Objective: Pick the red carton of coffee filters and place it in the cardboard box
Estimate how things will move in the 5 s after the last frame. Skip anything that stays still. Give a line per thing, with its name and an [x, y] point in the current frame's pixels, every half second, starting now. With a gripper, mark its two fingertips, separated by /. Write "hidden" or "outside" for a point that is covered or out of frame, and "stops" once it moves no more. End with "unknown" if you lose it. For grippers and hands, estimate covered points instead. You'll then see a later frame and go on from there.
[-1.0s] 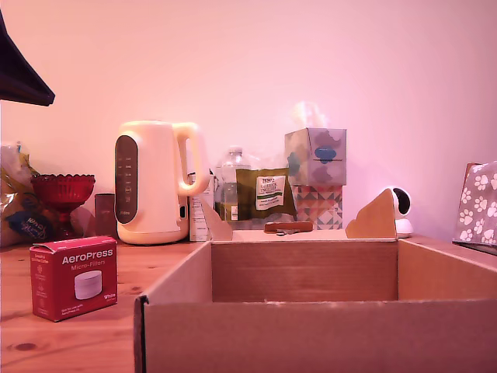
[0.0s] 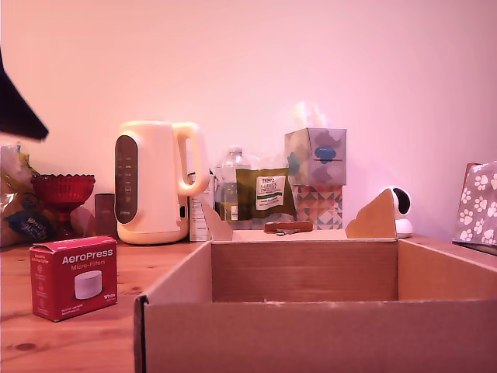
red AeroPress filter carton: [74, 278] [74, 278] [74, 278] [74, 278] [73, 271] [68, 236] [97, 201] [175, 165] [253, 130] [299, 184] [312, 255]
black robot gripper: [41, 139]/[47, 132] [50, 174]/[65, 167] [59, 210]/[82, 201] [70, 241]/[90, 232] [86, 248]/[67, 241] [79, 226]/[63, 220] [106, 198]/[90, 195] [182, 161]/[167, 161] [258, 125]/[244, 127] [309, 180]/[293, 181] [329, 214]/[304, 219]

